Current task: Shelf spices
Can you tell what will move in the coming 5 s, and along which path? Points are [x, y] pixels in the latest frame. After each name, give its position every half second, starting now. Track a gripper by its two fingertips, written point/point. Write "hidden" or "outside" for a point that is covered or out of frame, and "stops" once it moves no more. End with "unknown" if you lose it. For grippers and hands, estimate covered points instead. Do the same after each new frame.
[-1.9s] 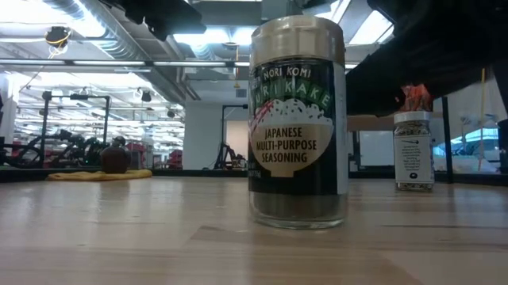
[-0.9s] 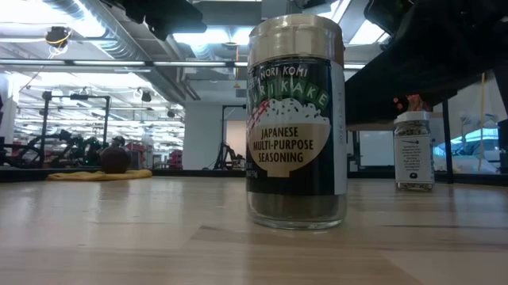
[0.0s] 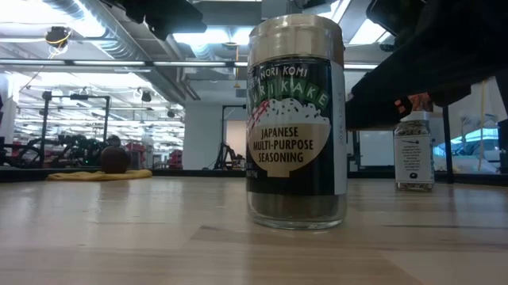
furikake seasoning jar: [296, 122] [296, 122] [296, 122] [295, 121] [293, 121] [290, 103] [291, 33] [305, 13] [316, 50] [319, 77] [319, 84]
robot's right gripper: [337, 105]/[316, 126] [333, 89]/[312, 118] [354, 67]/[317, 116] [324, 65]/[291, 111] [270, 77]/[251, 104] [265, 82]/[253, 104] outside/[257, 22] outside [300, 26]/[314, 35] [298, 59]/[313, 65] [300, 69]/[315, 74]

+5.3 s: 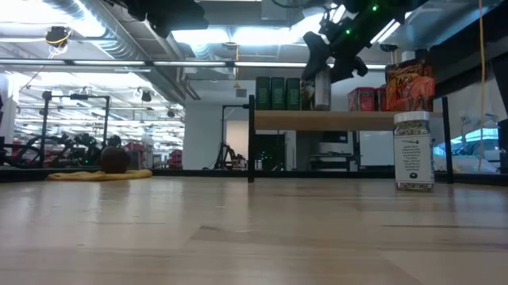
robot's right gripper: [298, 69]/[314, 75] [294, 72]/[309, 77] [291, 70]/[308, 76] [293, 64]/[312, 72] [297, 48]/[314, 59] [324, 67]/[341, 70] [322, 77]/[340, 76] [323, 74]/[341, 74] [337, 32]/[349, 46] [387, 87]/[397, 95] [388, 116]/[398, 120]

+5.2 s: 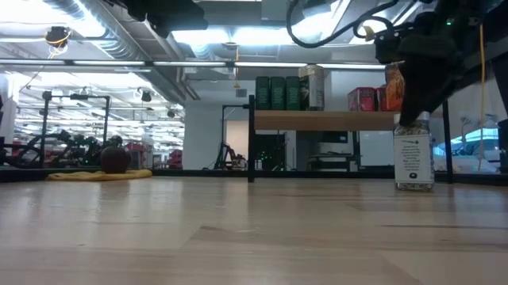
white-lidded square spice jar: [414, 151] [399, 119] [348, 31] [340, 62] [337, 91] [337, 93] stops
robot's right gripper: [390, 119]/[397, 121] [381, 94]/[386, 96] [339, 4]/[351, 11] [331, 33]/[344, 38] [325, 63]/[338, 65] [326, 68]/[341, 70] [323, 76]/[339, 78] [322, 74]/[339, 76] [324, 65]/[339, 67] [325, 73]/[339, 73] [325, 72]/[338, 73]

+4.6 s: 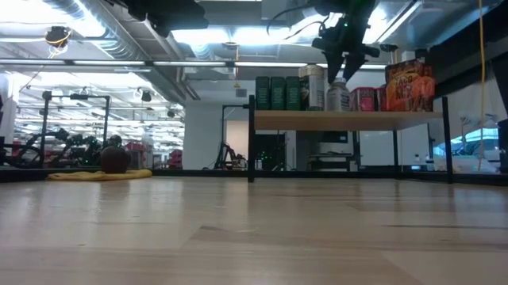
robot's right gripper: [325, 73]/[338, 73] [325, 72]/[339, 74] [324, 72]/[339, 74] [323, 71]/[339, 74] [320, 71]/[340, 75] [319, 58]/[339, 61] [336, 62]/[350, 58] [327, 75]/[341, 70] [324, 81]/[339, 75] [323, 81]/[338, 76] [320, 79]/[335, 74]

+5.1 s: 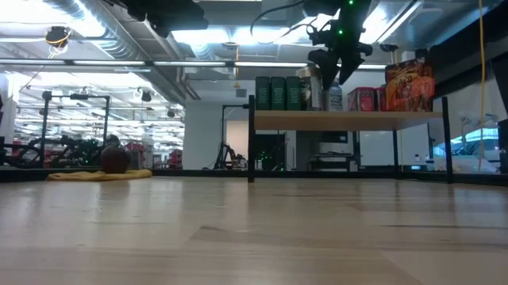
robot's left gripper: [207, 26]/[204, 20] [207, 26]/[204, 20] [207, 26]/[204, 20] [207, 26]/[204, 19] [197, 12]/[192, 4] [164, 12]/[159, 4] [142, 22]/[142, 22] [130, 21]/[130, 21] [127, 24]/[127, 24] [128, 35]/[128, 35] [124, 56]/[124, 56]
robot's right gripper: [320, 79]/[334, 74] [320, 60]/[336, 59] [315, 62]/[332, 63] [315, 35]/[330, 40] [332, 18]/[342, 25] [351, 9]/[350, 14] [367, 5]/[367, 6] [366, 15]/[365, 17] [379, 37]/[378, 38] [380, 66]/[379, 67] [380, 71]/[379, 72]

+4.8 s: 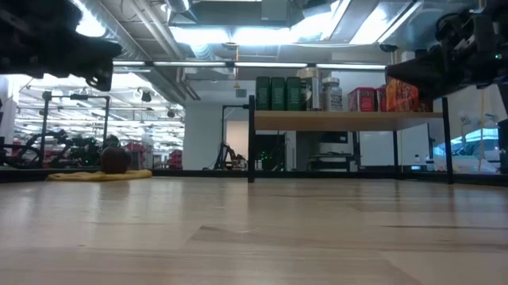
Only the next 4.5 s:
robot's left gripper: [126, 56]/[126, 56] [129, 62]/[129, 62] [132, 67]/[132, 67] stops

